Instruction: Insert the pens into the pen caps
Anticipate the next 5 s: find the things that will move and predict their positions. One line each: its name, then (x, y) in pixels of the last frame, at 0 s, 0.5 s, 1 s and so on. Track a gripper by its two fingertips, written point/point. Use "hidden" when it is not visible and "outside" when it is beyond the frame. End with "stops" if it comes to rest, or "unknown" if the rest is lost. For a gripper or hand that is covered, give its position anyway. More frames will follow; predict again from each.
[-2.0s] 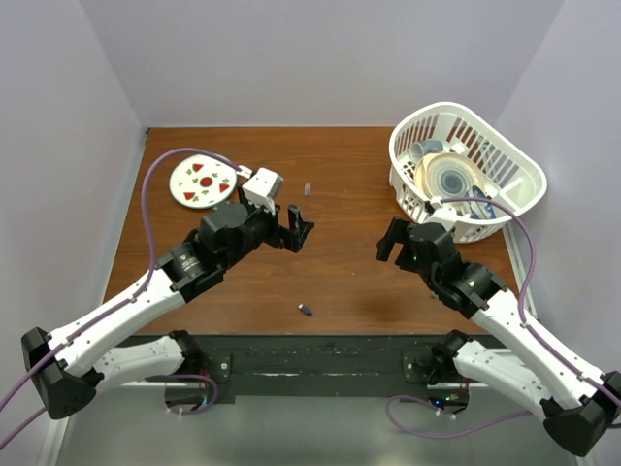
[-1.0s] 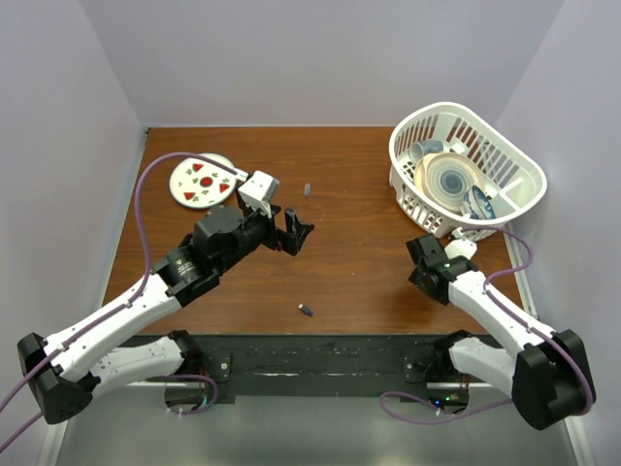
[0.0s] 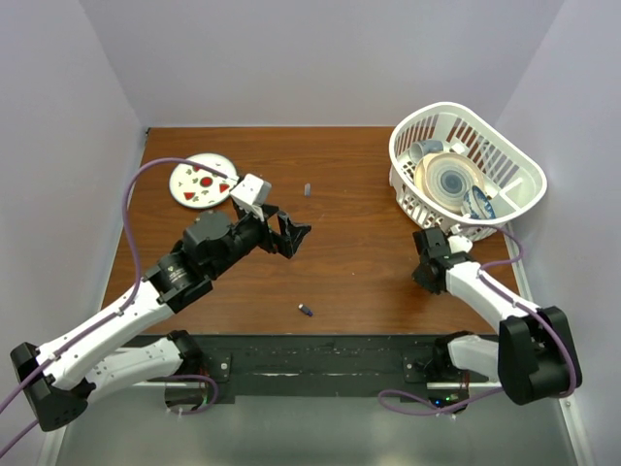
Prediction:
white pen with green tip: hidden (368, 262) (341, 253) (340, 259) (336, 264) (338, 266) (350, 266) (364, 269) (371, 271) stops
robot's left gripper: (278, 207)/(309, 224) (289, 226)/(315, 235) (324, 249)/(343, 254) (350, 254)/(351, 254) (349, 262)/(350, 263) (348, 266)/(349, 267) (322, 194)/(350, 211) (284, 204)/(300, 230) (271, 207)/(279, 221) (265, 215)/(273, 227) (266, 224)/(268, 228)
robot's right gripper: (422, 281)/(425, 283) (367, 278)/(369, 279) (343, 272)/(345, 272) (338, 279)/(341, 278) (331, 289)/(336, 284) (324, 285)/(324, 284) (337, 282)/(338, 281) (350, 289)/(351, 288) (357, 290)/(358, 288) stops

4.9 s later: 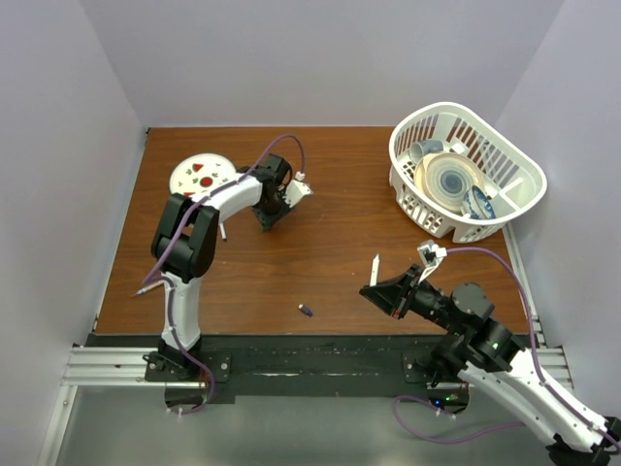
white pen with green tip: (375, 271) (364, 275) (346, 283) (334, 276) stops
green pen cap: (265, 228) (286, 234) (323, 245) (323, 240) (328, 247) stops
robot's left gripper: (266, 224)/(268, 227) (273, 235)/(273, 235) (324, 243)/(324, 243) (323, 236)/(323, 236) (328, 243)/(328, 243) (330, 246)/(330, 246) (327, 242)/(327, 242) (327, 242)/(327, 242) (329, 246)/(329, 246) stops
robot's right gripper: (361, 290)/(363, 288) (358, 290)/(359, 289) (339, 302)/(340, 301) (326, 296)/(327, 295) stops

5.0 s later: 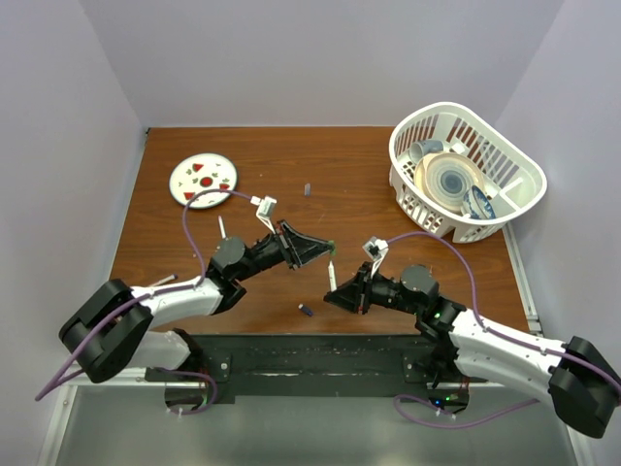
robot's left gripper: (332, 244)/(332, 244) (330, 243)/(330, 243) (328, 248)/(328, 248) (328, 255)/(328, 255) (330, 263)/(332, 270) (336, 254)/(338, 273) (337, 240)/(340, 265) (347, 251)/(347, 260) (345, 258)/(345, 261) stops

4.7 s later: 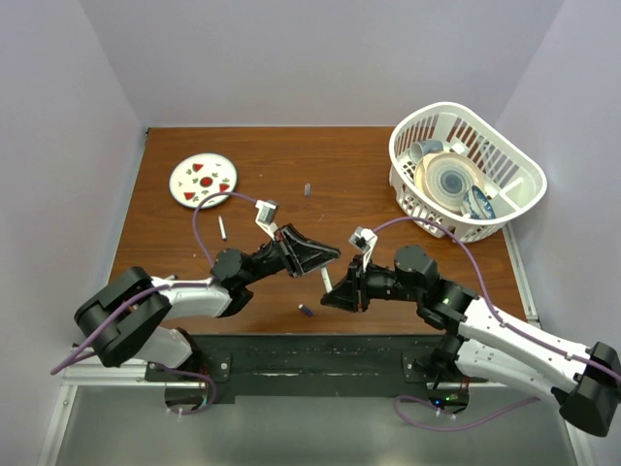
white pen with green tip: (326, 279) (324, 281) (323, 283) (321, 286) (320, 275) (318, 264) (319, 262) (332, 262) (338, 263) stops
robot's left gripper: (341, 257)/(341, 258) (344, 257)/(344, 259) (334, 261)/(334, 263) (335, 264)/(335, 266) (351, 237)/(352, 239) (330, 233)/(332, 234) (314, 236)/(319, 235) (272, 217)/(290, 215) (217, 224)/(234, 220) (217, 237)/(227, 234) (225, 230)/(225, 230)
robot's right gripper: (321, 297)/(323, 295) (325, 297)/(327, 295) (322, 300)/(323, 297) (320, 304)/(321, 302) (331, 287)/(335, 271) (347, 305)/(359, 282) (350, 302)/(364, 280) (355, 297)/(370, 275) (355, 298)/(370, 275) (358, 300)/(373, 277) (357, 295)/(374, 275)

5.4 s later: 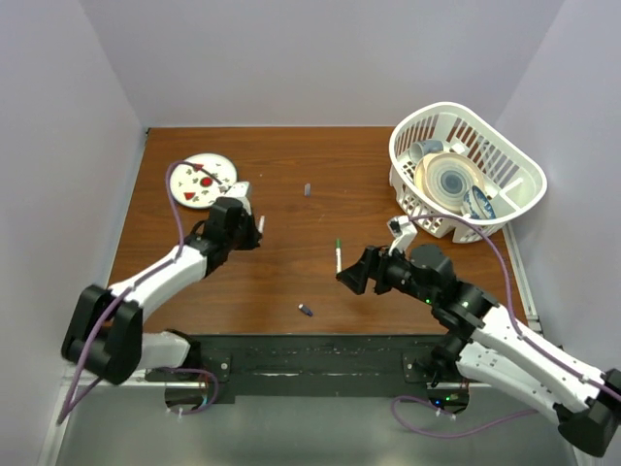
white pen with blue tip: (260, 229) (295, 255) (302, 255) (302, 254) (303, 258) (295, 258) (286, 258) (268, 252) (248, 253) (250, 254) (271, 271)
blue pen cap: (306, 310) (306, 310) (306, 310) (306, 310) (306, 310) (306, 310) (306, 310) (306, 310) hidden hidden (309, 248)
robot's left gripper: (258, 235)/(258, 235) (293, 260)/(293, 260) (300, 260)/(300, 260) (301, 259)/(301, 259) (302, 262)/(302, 262) (302, 263)/(304, 265) (298, 262)/(298, 263) (275, 252)/(275, 252) (256, 252)/(256, 252) (258, 252)/(258, 253) (277, 271)/(278, 271)
robot's right gripper: (337, 275)/(359, 270) (313, 251)/(329, 252) (301, 246)/(313, 247) (309, 236)/(321, 237) (303, 243)/(307, 243) (295, 250)/(295, 250) (301, 257)/(311, 251) (306, 299)/(317, 293) (297, 311)/(307, 302) (306, 303)/(306, 303) (307, 244)/(308, 244)

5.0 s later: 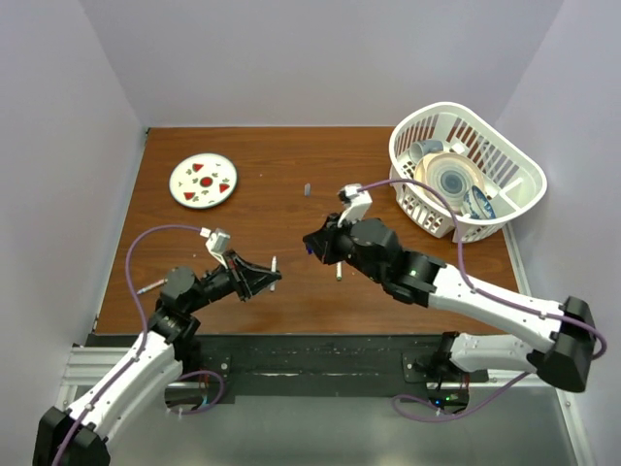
white pen with blue tip: (273, 273) (279, 272) (280, 272) (280, 271) (280, 271) (280, 271) (280, 271) (282, 276) (285, 283) (287, 288) (289, 288)
blue pen cap: (309, 248) (293, 235) (286, 238) (284, 245) (282, 247) (282, 244) (281, 245) (284, 254) (288, 263) (290, 269) (291, 270)
robot's left gripper: (279, 273)/(280, 273) (286, 273)/(286, 273) (287, 272)/(287, 273) (287, 272)/(287, 272) (288, 272)/(288, 272) (287, 271)/(287, 271) (287, 271)/(287, 271) (289, 276)/(289, 276) (292, 283)/(292, 283) stops
robot's right gripper: (307, 237)/(307, 237) (294, 225)/(294, 225) (282, 228)/(282, 228) (282, 237)/(283, 237) (283, 238)/(283, 238) (281, 233)/(282, 233) (281, 233)/(281, 233) (285, 247)/(286, 247) (289, 260)/(289, 259) (290, 267)/(290, 267) (286, 270)/(286, 270)

